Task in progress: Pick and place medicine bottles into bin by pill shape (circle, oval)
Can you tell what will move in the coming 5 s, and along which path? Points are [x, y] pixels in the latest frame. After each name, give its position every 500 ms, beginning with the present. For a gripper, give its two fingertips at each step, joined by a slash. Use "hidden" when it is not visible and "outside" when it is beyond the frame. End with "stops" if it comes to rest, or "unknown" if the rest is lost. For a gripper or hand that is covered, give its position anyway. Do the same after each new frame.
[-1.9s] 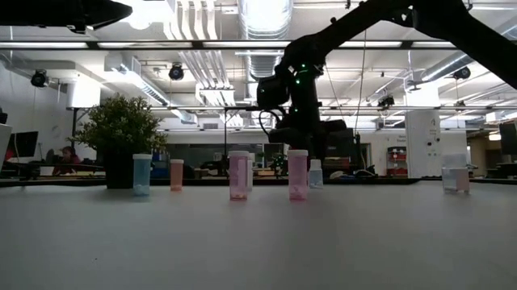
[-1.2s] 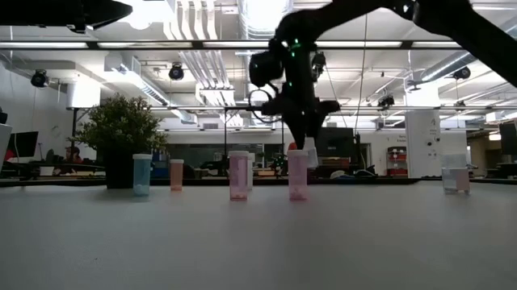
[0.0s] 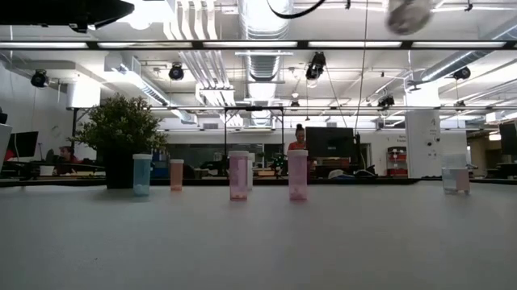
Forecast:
robot's left gripper: [137, 16]/[139, 15] [145, 11]/[145, 8] outside [227, 14]/[226, 9] stops
robot's right gripper: outside/[411, 1] outside outside outside outside outside outside outside outside outside outside

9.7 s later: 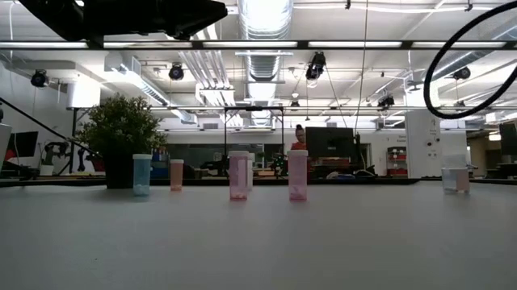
robot's left gripper: [222, 11]/[220, 8] [222, 11]/[220, 8] [222, 12]/[221, 9] [222, 12]/[221, 9] [222, 12]/[221, 8] [229, 10]/[228, 3] [245, 6]/outside outside [260, 7]/outside [283, 2]/outside outside

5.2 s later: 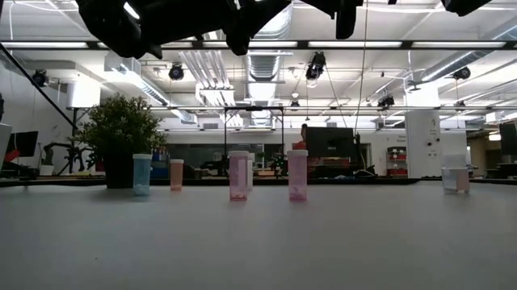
clear pill bottle with white cap: hidden hidden hidden [240, 168] [118, 200] [87, 198] [95, 199] [111, 199] [126, 199] hidden hidden
robot's left gripper: outside outside outside outside [254, 21]/[254, 21] [188, 56]/[188, 56] [99, 112]/[100, 112] [116, 158]/[154, 142] [122, 215]/[163, 207] [140, 198]/[159, 194] [260, 40]/[267, 33]
robot's right gripper: outside outside outside outside outside/[330, 3] outside outside outside outside/[345, 1] [346, 3]/[346, 4] [359, 1]/[357, 3]

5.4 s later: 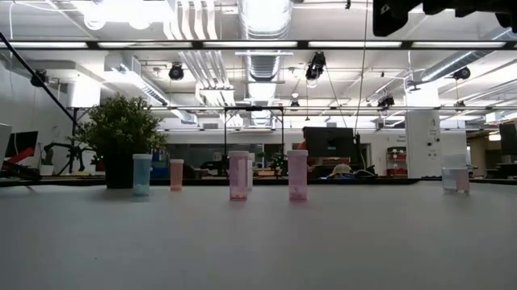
robot's left gripper: outside outside outside outside outside outside outside outside outside [260, 10]/outside [234, 112]/[235, 108]
robot's right gripper: outside outside outside outside outside outside outside outside outside [455, 1]/[439, 17] [388, 18]/[387, 22]

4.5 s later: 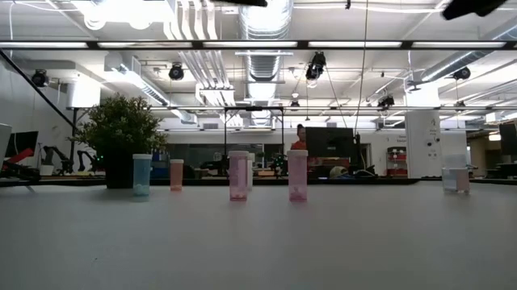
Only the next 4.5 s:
pink pill bottle: [238, 176] [238, 176] [238, 176] [238, 176] [238, 172] [246, 123] hidden hidden hidden hidden
robot's left gripper: [260, 10]/outside [234, 112]/[235, 108] [234, 139]/[237, 135] [238, 159]/[243, 159] [240, 153]/[242, 153] [247, 101]/[249, 96] outside outside outside outside
robot's right gripper: [455, 1]/[439, 17] [388, 18]/[387, 22] [386, 27]/[385, 28] [387, 33]/[386, 35] [387, 33]/[386, 34] [379, 27]/[378, 27] [360, 26]/[361, 25] [357, 20]/[357, 21] [356, 19]/[356, 20] [353, 13]/[354, 15]

